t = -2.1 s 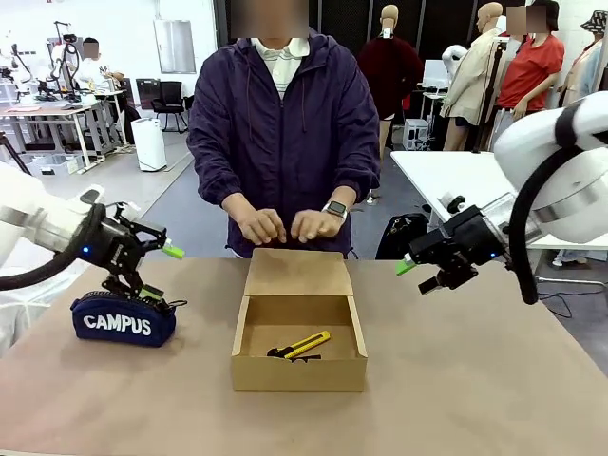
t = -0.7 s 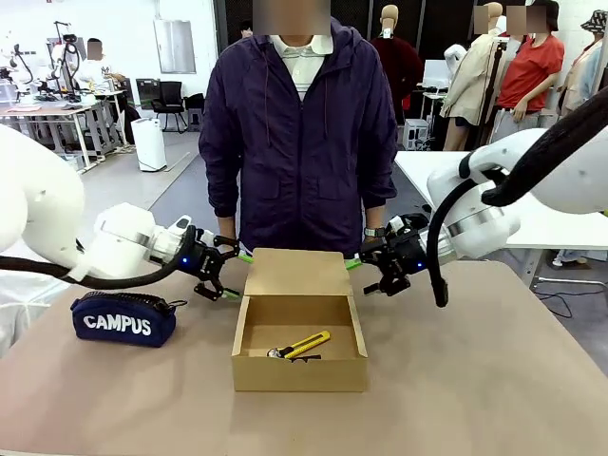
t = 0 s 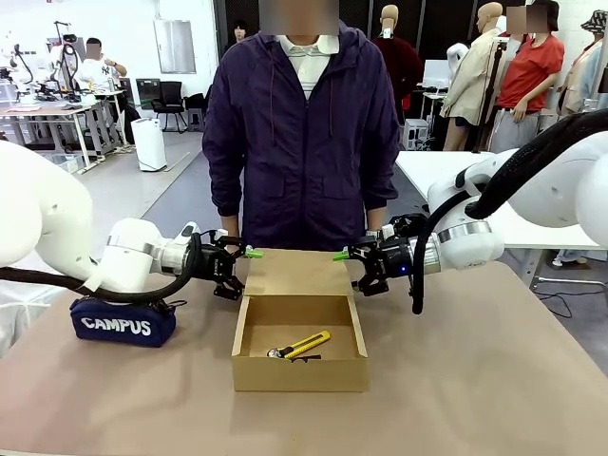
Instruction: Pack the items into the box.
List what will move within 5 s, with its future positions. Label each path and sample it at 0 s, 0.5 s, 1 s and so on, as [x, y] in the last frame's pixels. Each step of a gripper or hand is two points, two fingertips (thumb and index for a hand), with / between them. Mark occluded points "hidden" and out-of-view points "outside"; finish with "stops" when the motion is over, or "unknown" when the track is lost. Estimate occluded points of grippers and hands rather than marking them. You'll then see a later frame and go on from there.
brown cardboard box: [299, 323] [299, 318] [299, 307] [300, 301] [300, 301] [300, 301] [300, 302] [299, 304] [299, 311] [299, 320] [299, 332]
hand on the left: [238, 248]/[234, 257] [243, 247]/[238, 257] [249, 246]/[244, 256] outside outside outside outside outside outside [256, 256]/[250, 266] [257, 256]/[251, 267]
robot's left gripper: [263, 257]/[260, 290] [265, 258]/[264, 281] [264, 248]/[264, 272] [263, 242]/[263, 266] [263, 244]/[263, 269] [262, 251]/[263, 271] [253, 267]/[258, 270] [250, 273]/[258, 265] [249, 275]/[258, 260] [249, 283]/[259, 267] [245, 295]/[257, 277]
robot's right gripper: [342, 288]/[333, 258] [339, 282]/[333, 261] [342, 268]/[337, 248] [346, 250]/[342, 231] [346, 256]/[342, 237] [343, 258]/[339, 241] [341, 257]/[339, 245] [338, 256]/[338, 248] [337, 259]/[338, 252] [338, 269]/[340, 268] [338, 280]/[341, 285]

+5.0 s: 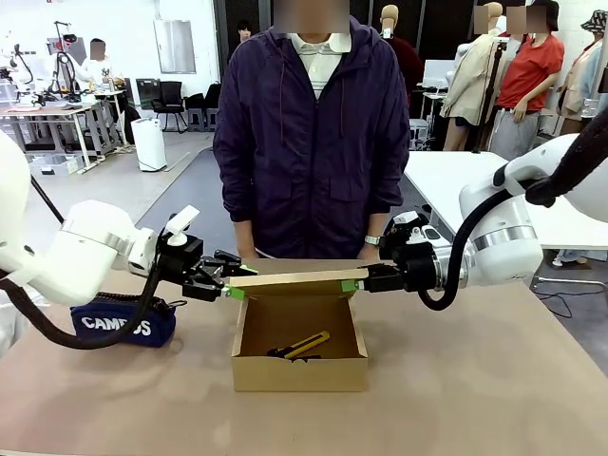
hand on the left: [257, 256]/[251, 267] [258, 256]/[252, 267] [259, 256]/[253, 267] [260, 256]/[253, 267] [261, 256]/[254, 267] [260, 256]/[253, 266] [257, 255]/[250, 266] [255, 255]/[248, 266] [254, 255]/[247, 266] [255, 263]/[247, 276] [256, 284]/[244, 303]
hand on the right: [358, 257]/[364, 267] [358, 257]/[364, 267] [359, 257]/[364, 267] [358, 257]/[364, 267] [358, 257]/[363, 267] [358, 257]/[363, 267] [358, 257]/[363, 267] [357, 257]/[363, 267] [356, 257]/[362, 267] [356, 269]/[362, 279] [354, 297]/[361, 310]
robot's left gripper: [245, 295]/[257, 277] [226, 293]/[242, 270] [209, 277]/[222, 251] [246, 316]/[259, 290] [258, 336]/[271, 312] [248, 316]/[262, 292] [204, 268]/[230, 257] [156, 227]/[179, 244] [172, 235]/[194, 251] [160, 218]/[165, 247] [109, 206]/[113, 244]
robot's right gripper: [338, 280]/[341, 285] [359, 274]/[365, 282] [385, 256]/[387, 265] [343, 277]/[338, 295] [336, 293]/[328, 316] [344, 265]/[337, 284] [356, 249]/[349, 258] [356, 249]/[349, 258] [359, 250]/[352, 254] [393, 247]/[392, 231] [469, 256]/[469, 224]

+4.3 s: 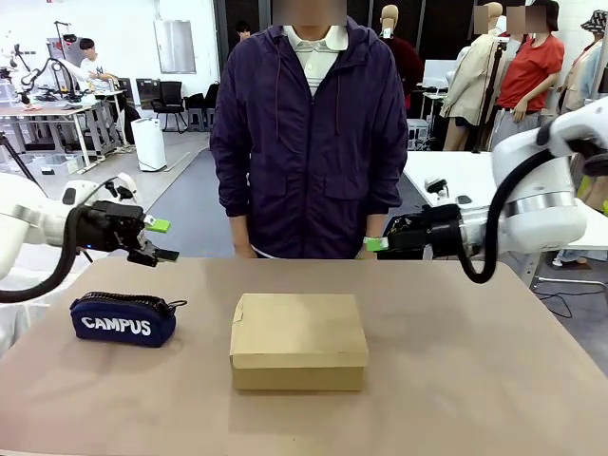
hand on the left: [255, 255]/[248, 266] [255, 276]/[245, 292] [256, 297]/[242, 319] [257, 318]/[239, 345] [250, 322]/[239, 345] [244, 325]/[239, 345] [239, 338]/[236, 354] [236, 343]/[231, 361] [254, 272]/[247, 280] [254, 240]/[247, 246] [238, 248]/[232, 256]
hand on the right: [356, 257]/[362, 267] [355, 286]/[361, 298] [353, 314]/[361, 329] [351, 342]/[360, 360] [352, 338]/[357, 356] [353, 334]/[354, 351] [353, 343]/[354, 353] [357, 346]/[357, 358] [335, 273]/[339, 282] [326, 242]/[332, 249] [330, 250]/[335, 258]
robot's left gripper: [169, 230]/[179, 256] [133, 210]/[135, 245] [108, 206]/[112, 245] [115, 207]/[118, 245] stops
robot's right gripper: [372, 249]/[367, 245] [435, 245]/[438, 213] [470, 259]/[469, 227] [463, 256]/[464, 224] stops

